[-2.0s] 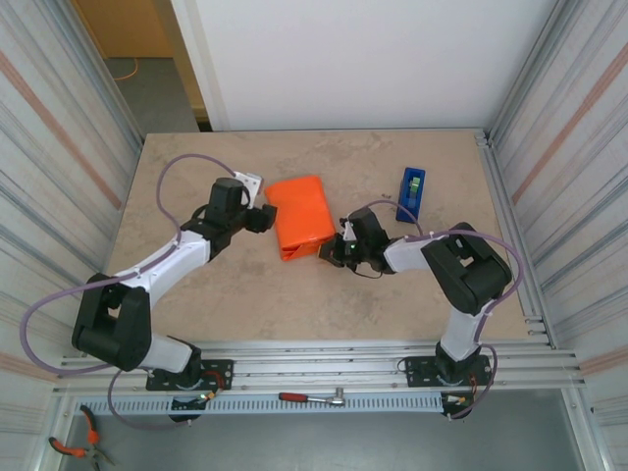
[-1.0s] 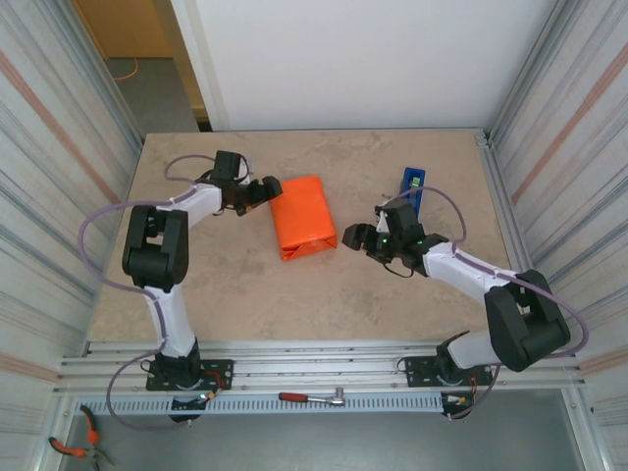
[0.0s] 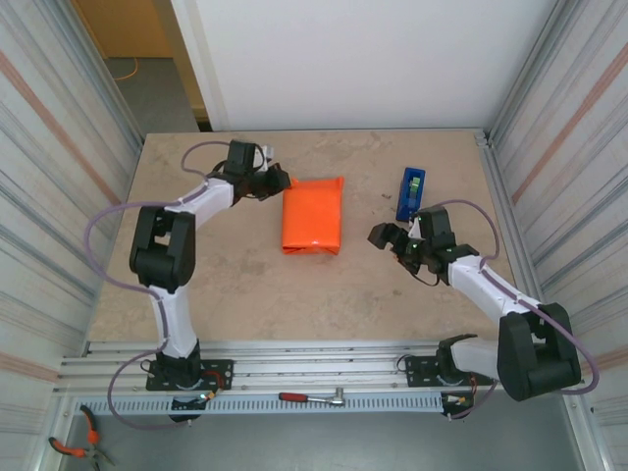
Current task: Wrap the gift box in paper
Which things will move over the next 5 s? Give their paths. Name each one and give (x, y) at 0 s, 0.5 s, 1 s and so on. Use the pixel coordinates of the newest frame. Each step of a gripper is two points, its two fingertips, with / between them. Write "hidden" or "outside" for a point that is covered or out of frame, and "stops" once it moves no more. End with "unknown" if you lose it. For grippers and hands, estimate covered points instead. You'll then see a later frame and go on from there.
gift box in orange wrapping paper: (312, 216) (313, 225) (314, 235) (313, 240) (313, 241) (313, 241) (314, 234) stops
robot's left gripper: (290, 182)/(291, 182) (298, 200)/(299, 200) (292, 224)/(292, 225) (278, 222)/(296, 232) (261, 189)/(286, 192) (267, 211)/(291, 215) (286, 213)/(287, 213) (292, 199)/(293, 199) (281, 216)/(294, 218) (236, 200)/(267, 201) (231, 229)/(258, 225)
robot's right gripper: (370, 238)/(393, 254) (365, 217)/(386, 232) (349, 222)/(373, 232) (343, 211)/(370, 220) (334, 201)/(363, 209) (337, 223)/(365, 225) (345, 217)/(347, 217) (346, 208)/(347, 208) (336, 219)/(356, 221) (351, 213)/(377, 218) (373, 230)/(378, 231)

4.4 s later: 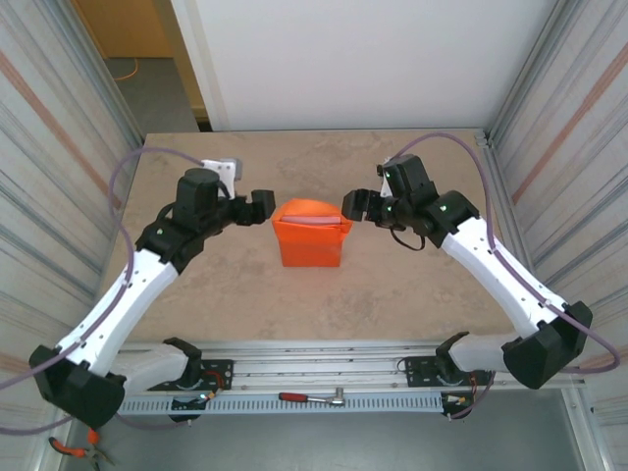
robot's left gripper: (239, 194)/(271, 196) (229, 228)/(257, 223) (254, 226)/(281, 225) (229, 214)/(262, 210) (248, 244)/(280, 246) (270, 233)/(302, 239) (273, 218)/(306, 222) stops
robot's right gripper: (348, 207)/(376, 212) (374, 228)/(380, 230) (349, 225)/(353, 226) (364, 218)/(382, 224) (353, 224)/(385, 233) (346, 171)/(380, 192) (337, 142)/(370, 165) (330, 131)/(360, 154) (326, 134)/(351, 157) (339, 213)/(370, 221) (332, 212)/(359, 216)

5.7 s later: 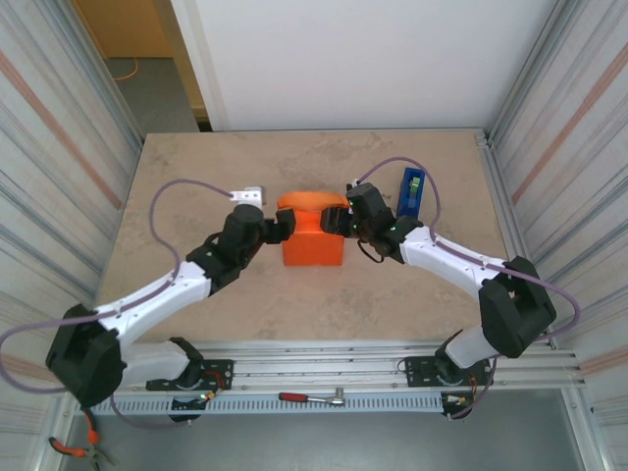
robot's left gripper: (258, 212)/(288, 211) (269, 221)/(298, 223) (274, 210)/(300, 211) (281, 206)/(292, 207) (284, 207)/(291, 207) (286, 207)/(288, 207) (287, 207)/(287, 207) (286, 210)/(286, 210) (282, 215)/(287, 216) (282, 218)/(289, 218) (283, 216)/(284, 216)
robot's right gripper: (327, 217)/(348, 219) (327, 216)/(347, 218) (327, 216)/(347, 218) (327, 216)/(346, 218) (334, 216)/(348, 217) (341, 214)/(342, 214) (333, 214)/(351, 215) (339, 216)/(340, 216) (339, 223)/(339, 223) stops

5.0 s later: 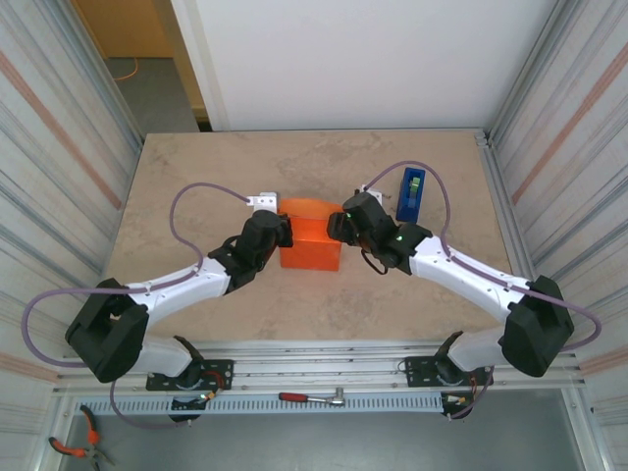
robot's left gripper: (283, 216)/(284, 216) (284, 215)/(284, 215) (282, 215)/(283, 215) (285, 211)/(285, 212) (283, 217)/(284, 217) (270, 219)/(291, 220) (257, 205)/(284, 205) (268, 217)/(286, 218) (271, 210)/(280, 211) (277, 204)/(280, 204) (254, 192)/(277, 193)
robot's right gripper: (335, 222)/(357, 225) (331, 227)/(341, 228) (337, 220)/(338, 220) (341, 217)/(342, 217) (339, 226)/(340, 226) stops

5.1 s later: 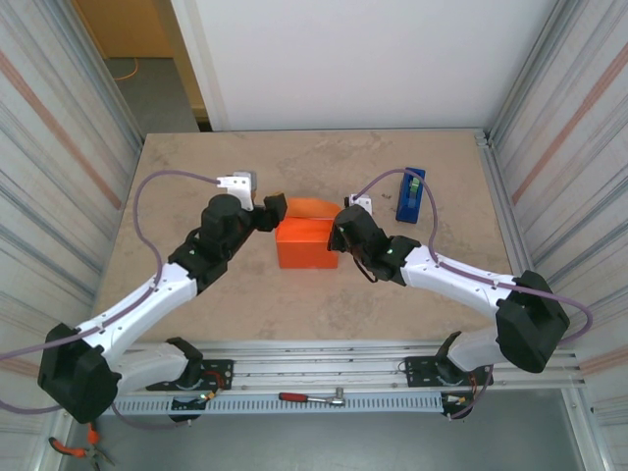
robot's left gripper: (256, 192)/(281, 194) (270, 209)/(297, 213) (273, 216)/(300, 220) (272, 218)/(298, 221) (271, 218)/(298, 222) (272, 218)/(299, 222) (272, 219)/(299, 222) (267, 216)/(295, 220) (260, 210)/(288, 213) (278, 219)/(279, 219) (277, 216)/(303, 220)
robot's right gripper: (337, 226)/(338, 226) (337, 226)/(338, 226) (338, 227)/(339, 227) (343, 215)/(366, 217) (341, 218)/(362, 219) (342, 219)/(347, 219) (333, 220)/(352, 221) (335, 224)/(349, 226) stops

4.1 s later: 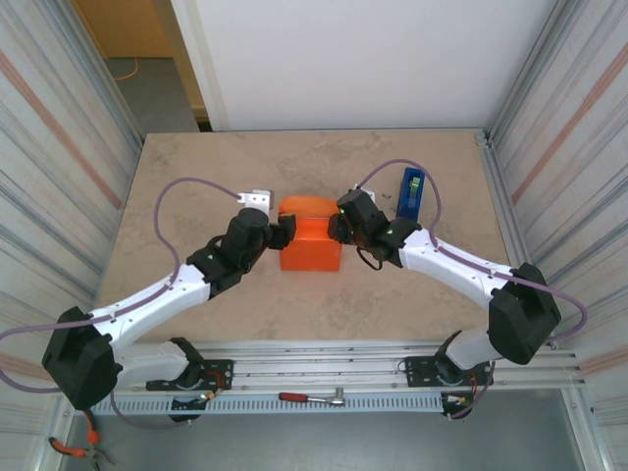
robot's left gripper: (263, 213)/(289, 215) (274, 218)/(286, 219) (279, 219)/(304, 223) stops
robot's right gripper: (335, 224)/(349, 226) (335, 224)/(349, 226) (335, 224)/(348, 226) (332, 224)/(347, 226) (371, 203)/(385, 209) (366, 211)/(370, 215) (356, 210)/(356, 210) (342, 213)/(343, 214) (337, 216)/(337, 216) (330, 220)/(330, 220) (326, 220)/(327, 220)

